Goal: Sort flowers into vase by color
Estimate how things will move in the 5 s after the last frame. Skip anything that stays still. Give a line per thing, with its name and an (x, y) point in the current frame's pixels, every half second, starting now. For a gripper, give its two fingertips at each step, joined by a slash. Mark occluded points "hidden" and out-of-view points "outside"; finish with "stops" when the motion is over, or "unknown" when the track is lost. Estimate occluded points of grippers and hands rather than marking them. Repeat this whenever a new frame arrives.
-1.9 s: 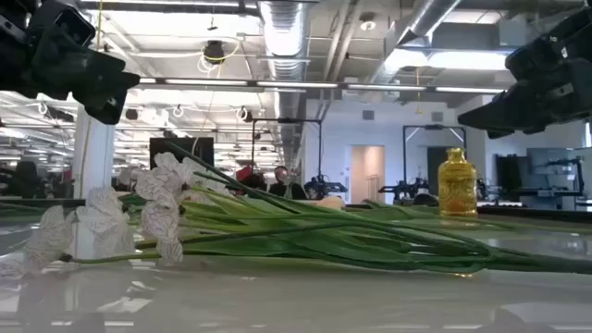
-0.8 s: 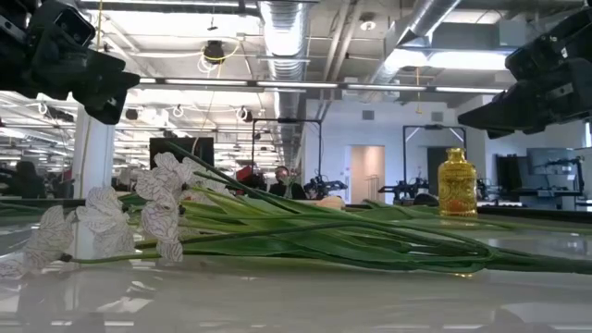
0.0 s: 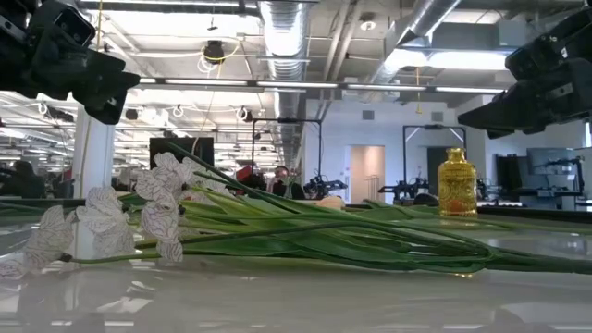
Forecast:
robot's left gripper: (136, 82)/(124, 71) (137, 82)/(125, 71) (152, 88)/(146, 77) (157, 91)/(153, 84) (157, 76)/(152, 68) (165, 91)/(162, 87) (174, 86)/(176, 85) (180, 101)/(181, 100) (154, 117)/(158, 117) (127, 152)/(140, 154) (115, 180)/(126, 187)
robot's right gripper: (458, 124)/(456, 124) (458, 124)/(456, 124) (458, 124)/(456, 124) (457, 121)/(456, 122) (454, 100)/(452, 101) (432, 104)/(431, 105) (386, 86)/(386, 87) (349, 122)/(348, 123) (315, 116)/(314, 114) (315, 118)/(315, 115) (319, 126)/(318, 122)

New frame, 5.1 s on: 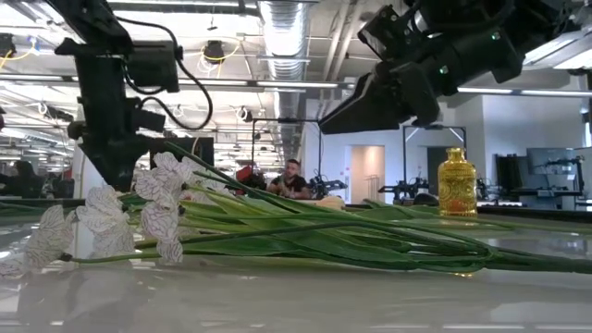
red artificial flower stem: (130, 200) (130, 200) (167, 164) hidden hidden hidden hidden hidden hidden hidden hidden
robot's left gripper: (113, 184)/(125, 192) (108, 211)/(119, 217) (147, 185)/(148, 185) (198, 66)/(198, 64) outside outside outside outside outside outside outside
robot's right gripper: (321, 129)/(319, 125) (329, 138)/(326, 134) (368, 166)/(363, 170) (376, 132)/(369, 145) (374, 126)/(367, 140) (373, 122)/(365, 136) (366, 106)/(359, 123) (364, 102)/(357, 120) (357, 83)/(351, 105) (354, 77)/(348, 100) (353, 75)/(347, 98)

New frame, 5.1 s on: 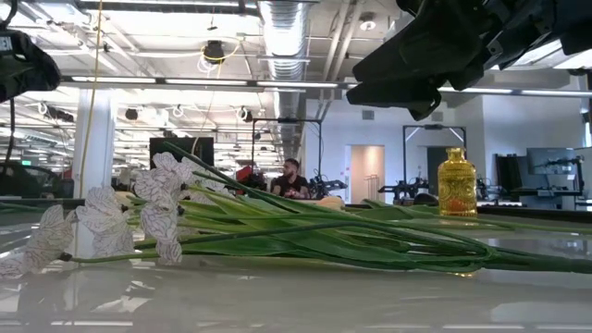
robot's left gripper: outside outside outside outside outside outside outside outside (56, 18)/(29, 2) (122, 42)/(115, 39) (149, 32)/(142, 27)
robot's right gripper: (353, 75)/(347, 98) (353, 75)/(347, 98) (354, 75)/(347, 98) (350, 75)/(345, 98) (347, 77)/(343, 99) (346, 78)/(342, 100) (336, 86)/(335, 106) (333, 79)/(331, 101) (335, 86)/(333, 107) (402, 117)/(391, 137) outside/(565, 137)

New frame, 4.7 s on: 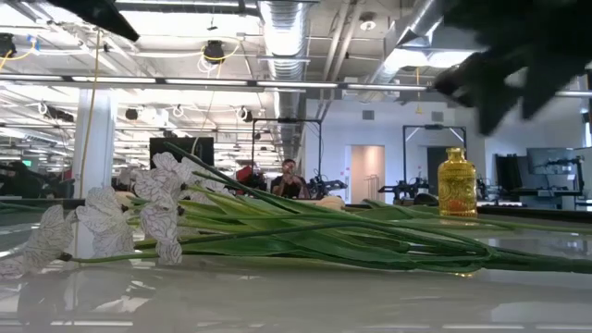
robot's left gripper: (141, 36)/(134, 33) (151, 34)/(144, 30) (157, 29)/(151, 23) (158, 27)/(152, 21) (160, 18)/(153, 10) (162, 9)/(154, 0) outside outside outside outside outside
robot's right gripper: (522, 120)/(483, 134) outside outside outside outside outside outside outside outside outside outside

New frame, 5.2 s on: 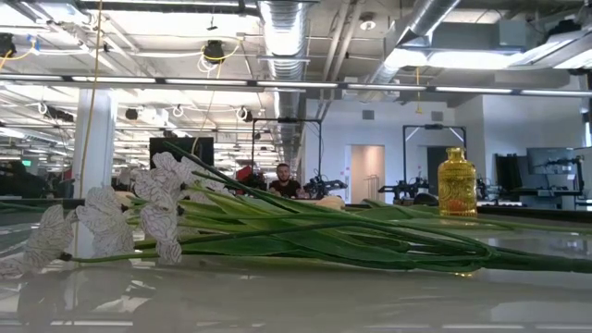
robot's right gripper: outside outside outside outside/(199, 11) outside/(195, 14) outside/(195, 21) outside/(195, 22) outside/(195, 22) outside/(191, 14) outside outside

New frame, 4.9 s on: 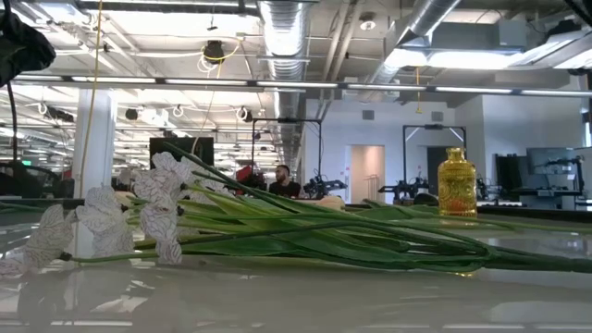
red artificial flower stem: hidden hidden hidden hidden hidden hidden hidden (85, 7) (67, 5) (58, 5) (56, 5)
robot's left gripper: outside outside outside outside outside outside outside outside outside outside (69, 7)/outside

